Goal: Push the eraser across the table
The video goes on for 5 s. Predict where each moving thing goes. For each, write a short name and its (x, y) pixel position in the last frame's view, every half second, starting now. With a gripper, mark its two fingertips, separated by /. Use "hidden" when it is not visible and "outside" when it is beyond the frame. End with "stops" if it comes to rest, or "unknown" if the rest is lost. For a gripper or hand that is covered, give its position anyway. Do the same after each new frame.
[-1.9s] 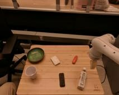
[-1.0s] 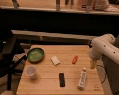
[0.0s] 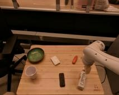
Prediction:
robot's right gripper: (86, 73)/(82, 59) (84, 75)/(79, 61) (82, 76)/(77, 63) (81, 78)/(75, 65) (80, 80)/(74, 67) (80, 81)/(73, 68) (79, 82)/(73, 70) (77, 80)/(74, 74) (75, 78)/(74, 77) (73, 79)/(73, 78) (71, 79)/(71, 78)

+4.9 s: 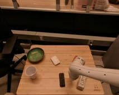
black rectangular eraser: (62, 80) (62, 80) (60, 80) (57, 81) (55, 82) (54, 82) (53, 83) (52, 84) (51, 85) stops
robot's right gripper: (71, 79)/(71, 78) (68, 79)/(68, 78) (64, 78)/(64, 77) (60, 77)/(60, 77) (57, 78)/(56, 77) (55, 78)/(55, 77) (54, 79)/(54, 78) (53, 79)/(53, 79) (53, 80)/(52, 79) (51, 80)/(51, 80) (50, 80)/(50, 80)

